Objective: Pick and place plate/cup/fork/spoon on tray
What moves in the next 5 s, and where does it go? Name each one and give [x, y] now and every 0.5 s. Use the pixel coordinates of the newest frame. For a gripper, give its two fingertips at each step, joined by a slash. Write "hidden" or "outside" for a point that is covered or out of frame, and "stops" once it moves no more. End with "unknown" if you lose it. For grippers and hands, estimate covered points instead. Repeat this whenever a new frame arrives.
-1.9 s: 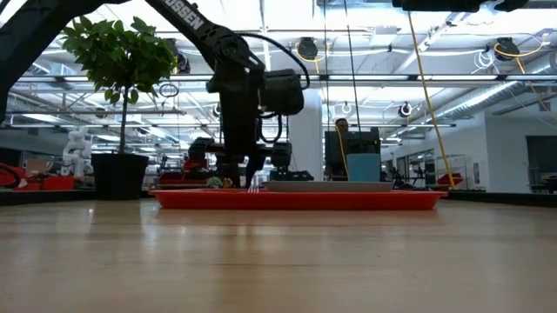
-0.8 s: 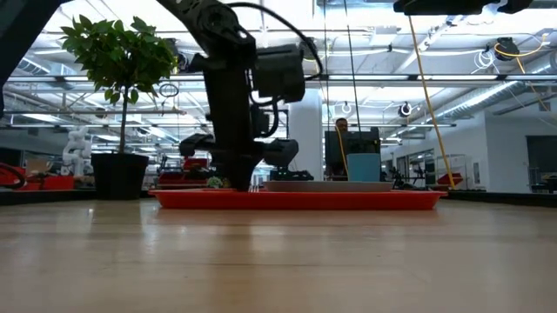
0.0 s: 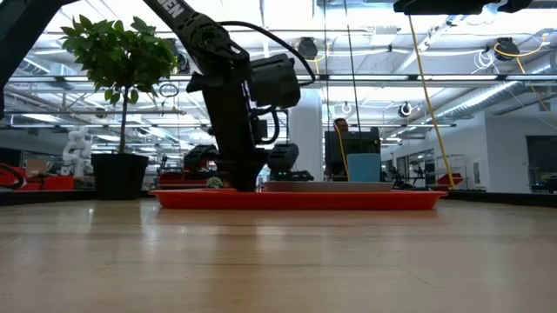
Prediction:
robot's left gripper: [253, 198]/[253, 198] [263, 113]/[263, 113] [267, 76]/[267, 76] [268, 77]/[269, 77] [268, 79]/[269, 79] [268, 80]/[269, 79] [268, 80]/[269, 79] [270, 78]/[271, 78] stops
robot's right gripper: [405, 6]/[397, 6] [403, 23]/[397, 26] [449, 63]/[446, 83] outside outside outside outside outside [544, 201]/[544, 201] [542, 201]/[542, 201] [549, 202]/outside

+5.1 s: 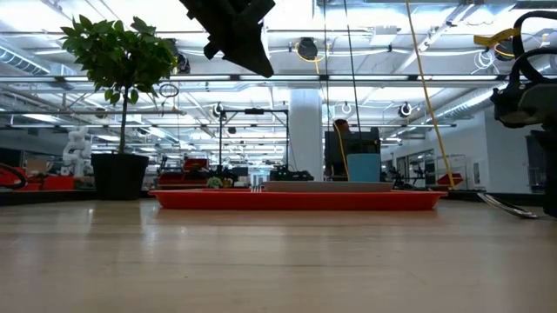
metal spoon with orange handle: [535, 210] [535, 210] [535, 210] [534, 210] [528, 204] [496, 170] [424, 102] [372, 37] [358, 28] [349, 30] [342, 39]
robot's left gripper: [271, 76]/[273, 76] [272, 76]/[273, 75] [272, 75]/[273, 75] [274, 73]/[276, 72] [274, 73]/[276, 72] [274, 72]/[276, 72] [276, 70]/[278, 70] [298, 69]/[302, 67] [327, 52]/[342, 44] [344, 47]/[360, 38] [345, 62]/[355, 57]
robot's right gripper: [555, 200]/outside outside [547, 204]/[550, 204] [555, 220]/[555, 219] [534, 200]/[534, 200] [477, 162]/[477, 162] [397, 74]/[397, 74] [364, 14]/[364, 14] [351, 3]/[351, 3] outside [333, 14]/[333, 14]

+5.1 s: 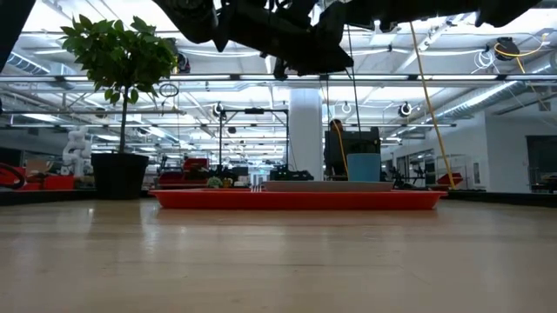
metal spoon with orange handle: [341, 41] [329, 43] [319, 44] [319, 44] [320, 42] [326, 31] [326, 34] [331, 42] [338, 46] stops
robot's left gripper: [346, 64]/[353, 61] [345, 71]/[346, 70] [317, 82]/[317, 82] [322, 80]/[323, 79] [325, 76]/[326, 76] [333, 63]/[334, 62] [331, 66]/[334, 62] [310, 57]/[318, 51] [331, 50]/[343, 43] [330, 39]/[342, 31] [335, 37]/[337, 36]
robot's right gripper: [333, 14]/[333, 14] [333, 21]/[334, 21] [332, 33]/[333, 34] [329, 40]/[329, 42] [329, 38]/[328, 41] [323, 42]/[323, 43] [323, 42]/[323, 42] [334, 59]/[334, 59] [343, 60]/[343, 60] [344, 60]/[344, 60] [340, 62]/[340, 62]

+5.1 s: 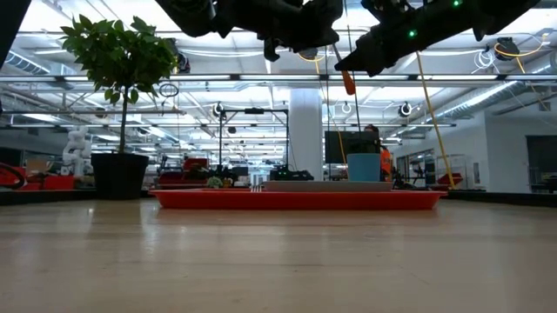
metal spoon with orange handle: [335, 49] [338, 46] [344, 41] [342, 37] [342, 37] [340, 41] [340, 43] [341, 43] [336, 42] [304, 31] [262, 45]
robot's left gripper: [336, 37]/[336, 37] [334, 39]/[336, 37] [330, 35]/[340, 27] [330, 27]/[339, 21] [332, 26]/[338, 22] [333, 29]/[338, 25] [332, 32]/[337, 28] [336, 29]/[337, 28] [335, 27]/[335, 26] [305, 6]/[305, 6] [260, 31]/[260, 30]
robot's right gripper: [340, 63]/[340, 63] [347, 56]/[347, 56] [353, 53]/[353, 53] [351, 50]/[351, 50] [350, 49]/[350, 49] [347, 52]/[347, 52] [347, 53]/[347, 53] [348, 53]/[348, 53] [343, 61]/[348, 55] [344, 74]/[349, 62] [361, 73]/[361, 60]

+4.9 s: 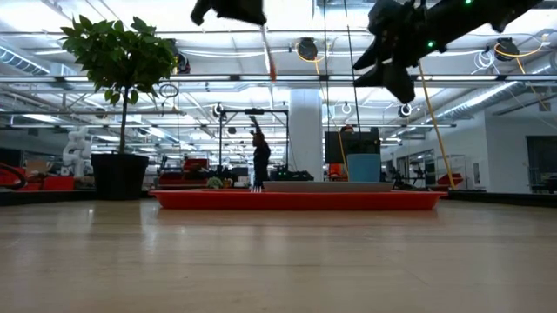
metal spoon with orange handle: [265, 38] [253, 74] [242, 110] [230, 145] [221, 177] [220, 178] [220, 178] [223, 185] [226, 191] [228, 192] [230, 193]
robot's left gripper: [267, 21]/[267, 21] [260, 50]/[260, 50] [234, 64]/[234, 64] [240, 143]/[240, 143] [225, 176]/[226, 176] [224, 177]/[225, 177] [224, 175]/[225, 175] [228, 189]/[229, 189] stops
robot's right gripper: [356, 78]/[358, 64] [379, 46]/[379, 37] [376, 35]/[378, 27] [374, 25]/[377, 19] [375, 31]/[379, 24] stops

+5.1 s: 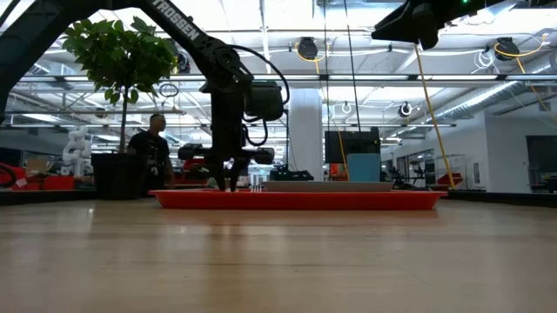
robot's left gripper: [226, 192]/[233, 192] [233, 166]/[237, 166] [233, 109]/[234, 110] [208, 119]/[208, 119] [226, 116]/[226, 116] [214, 81]/[213, 81] [183, 71]/[183, 71] [184, 71]/[184, 71] [190, 78]/[190, 78] stops
robot's right gripper: [375, 32]/[379, 26] [375, 32]/[379, 26] [376, 38]/[380, 36] [379, 58]/[378, 59] [395, 87]/[395, 87] [410, 82]/[410, 83] [418, 80]/[418, 80] [427, 88]/[427, 88] [449, 72]/[449, 72] [455, 74]/[454, 74] [454, 74]/[453, 74]

